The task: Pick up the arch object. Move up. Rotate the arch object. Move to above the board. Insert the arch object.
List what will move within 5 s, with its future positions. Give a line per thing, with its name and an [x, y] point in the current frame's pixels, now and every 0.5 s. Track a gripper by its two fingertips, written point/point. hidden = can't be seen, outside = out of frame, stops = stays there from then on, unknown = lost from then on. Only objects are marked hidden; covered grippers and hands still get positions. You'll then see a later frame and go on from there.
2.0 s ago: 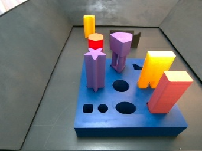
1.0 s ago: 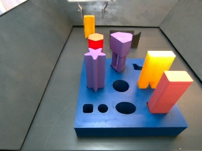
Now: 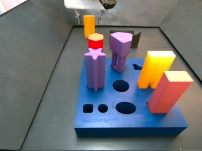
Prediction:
yellow arch block: [89, 26] [89, 26] [89, 26] [88, 23] [87, 16] [84, 10] [80, 1] stops
gripper: [98, 25]/[81, 24] [93, 25]/[86, 25] [93, 25]/[86, 25] [94, 24]/[86, 24] [93, 14]/[85, 14] [89, 7]/[80, 7] outside outside outside outside outside

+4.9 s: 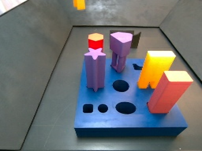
yellow arch block: [79, 1] [79, 1] [79, 1] [79, 1] [79, 1] [79, 1] [79, 1] [79, 6] [80, 18] [81, 29] [82, 34]
gripper: outside outside outside outside outside outside outside [75, 1]/[85, 1] [76, 16]/[86, 17] [78, 28]/[87, 28] [79, 33]/[87, 33]

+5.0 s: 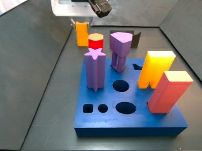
gripper: [79, 33]/[87, 33] [73, 28]/[93, 27] [71, 16]/[92, 16] [71, 18]/[91, 16] [73, 20]/[89, 15] [75, 20]/[86, 14] [79, 21]/[83, 14] [82, 21]/[80, 14] [86, 20]/[77, 14] [89, 19]/[74, 15] [91, 18]/[72, 16]

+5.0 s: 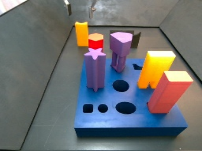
yellow arch block: [82, 34] [82, 34] [82, 34] [82, 33] [82, 26] [83, 12] [84, 3] hidden hidden hidden hidden
gripper: [91, 18]/[72, 16] [91, 17]/[71, 17] [91, 25]/[71, 25] [88, 34]/[76, 34] [88, 26]/[79, 25] [89, 12]/[80, 12] outside outside outside outside outside

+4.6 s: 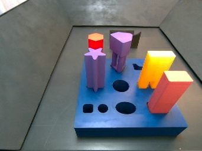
yellow arch block: hidden hidden hidden hidden hidden hidden [131, 1] [138, 3] [145, 4] [150, 6] [150, 12]
gripper: outside outside outside outside outside outside outside outside outside outside [161, 8]/[144, 7]

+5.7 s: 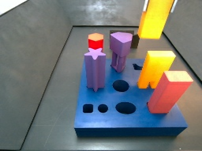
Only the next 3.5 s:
yellow arch block: [155, 17] [159, 24] [155, 33] [151, 42] [147, 51] [145, 53] [147, 57] [146, 60]
gripper: [165, 12]/[148, 12] [168, 23]/[152, 23] [165, 38]/[151, 38] [163, 46]/[149, 46] [156, 51]/[143, 51] [154, 53]/[141, 52] [154, 58]/[142, 58] [153, 60]/[141, 60]

